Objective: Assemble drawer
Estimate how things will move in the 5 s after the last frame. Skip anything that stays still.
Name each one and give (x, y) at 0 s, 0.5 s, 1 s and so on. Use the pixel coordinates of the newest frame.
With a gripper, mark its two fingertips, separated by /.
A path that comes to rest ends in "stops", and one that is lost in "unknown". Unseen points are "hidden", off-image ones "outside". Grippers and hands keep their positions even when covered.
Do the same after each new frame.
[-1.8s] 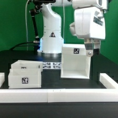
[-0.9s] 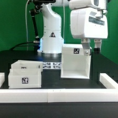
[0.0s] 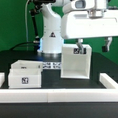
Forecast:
large white drawer housing: (76, 61) (76, 61) (76, 61) (76, 61) (76, 61) (76, 61) (76, 61) (77, 62) (78, 62) (78, 64) (77, 67)
gripper: (85, 53)/(104, 51) (83, 45)/(102, 43) (83, 39)/(101, 38) (79, 39)/(96, 39) (83, 43)/(99, 43) (83, 48)/(100, 48) (84, 50)/(99, 50) (90, 50)/(93, 50) (91, 50)/(92, 50) (91, 52)/(92, 52) (92, 55)/(93, 55)

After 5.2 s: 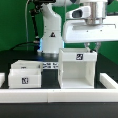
large white drawer housing: (77, 68) (79, 69) (80, 70) (82, 70) (83, 69) (84, 69) (87, 69) (92, 70) (94, 72) (96, 73) (96, 73)
gripper: (92, 55)/(93, 55) (96, 56)/(97, 56) (97, 57)/(98, 57) (98, 58)/(99, 58) (100, 57)/(101, 57) (97, 58)/(98, 58) (94, 58)/(95, 58) (96, 58)/(96, 59) (100, 61)/(100, 61) (100, 62)/(101, 62) (96, 61)/(105, 63)

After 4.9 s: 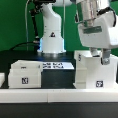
gripper: (97, 61)/(105, 63) (91, 54)/(106, 55) (86, 50)/(103, 49) (73, 51)/(94, 48) (68, 52)/(90, 48) (47, 55)/(68, 53) (46, 56)/(67, 54) (29, 63)/(49, 61) (28, 65)/(47, 63) (28, 74)/(46, 72) (29, 79)/(46, 78)

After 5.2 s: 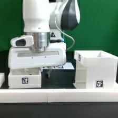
small white drawer with knob: (25, 79) (26, 79) (29, 77) (32, 76) (34, 77) (40, 78) (48, 79) (56, 80) (61, 81) (65, 82) (68, 83)
gripper: (32, 79)/(45, 78) (38, 79)/(39, 79) (39, 78)/(40, 78) (43, 74)/(44, 74) (43, 75)/(44, 75) (43, 75)/(43, 75) (47, 75)/(48, 75) (48, 76)/(48, 76) (57, 78)/(57, 78) (57, 78)/(57, 78) (60, 80)/(60, 79)

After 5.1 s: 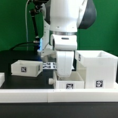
small white drawer with knob: (68, 83) (70, 84) (71, 84) (71, 84) (73, 84) (74, 84) (75, 84) stops
gripper: (60, 80)/(60, 80) (61, 81)/(61, 80) (62, 81)/(61, 80) (62, 80)/(62, 80) (64, 80)/(64, 80) (67, 81)/(66, 80) (67, 81)/(66, 77) (65, 74)/(63, 67) (56, 77)/(53, 69) (52, 79)/(49, 70) (48, 85)/(47, 75)

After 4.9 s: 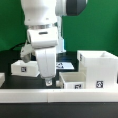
small white drawer with knob: (75, 85) (75, 85) (76, 84) (77, 84) (79, 84) (83, 84) (91, 84) (93, 84) stops
gripper: (48, 83)/(47, 74) (50, 88)/(49, 78) (56, 89)/(55, 79) (58, 89)/(57, 81) (65, 90)/(63, 81) (66, 90)/(64, 81) (74, 89)/(69, 81) (73, 89)/(69, 81) (48, 82)/(48, 75) (38, 67)/(41, 62) (37, 68)/(43, 62)

